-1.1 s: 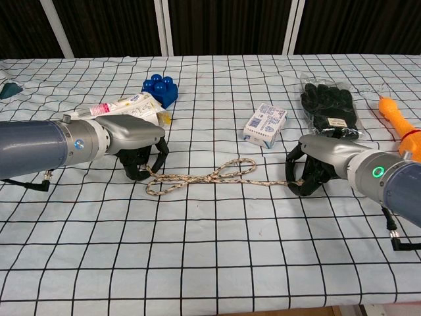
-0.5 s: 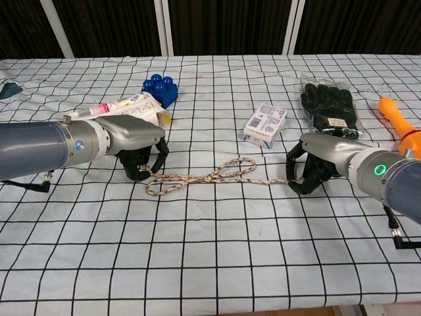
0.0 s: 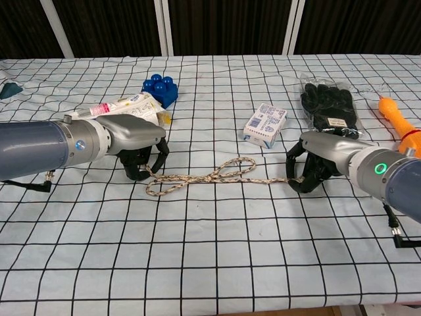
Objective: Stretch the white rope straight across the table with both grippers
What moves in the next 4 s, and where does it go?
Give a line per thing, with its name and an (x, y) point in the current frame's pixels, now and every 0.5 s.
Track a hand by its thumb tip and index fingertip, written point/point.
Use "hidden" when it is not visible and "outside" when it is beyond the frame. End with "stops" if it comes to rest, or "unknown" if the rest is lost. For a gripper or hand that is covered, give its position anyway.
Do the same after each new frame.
white braided rope: (211, 177) (213, 169) (226, 135) (241, 107) (239, 147) (244, 149) (251, 171) stops
left robot hand: (148, 174)/(154, 171) (146, 166)/(152, 163) (114, 134)/(121, 130) (64, 102)/(71, 97) (32, 123)/(39, 119) (36, 153)/(50, 140) (36, 162)/(70, 124) outside outside
right robot hand: (295, 186)/(291, 180) (300, 177)/(296, 171) outside outside outside outside outside outside outside

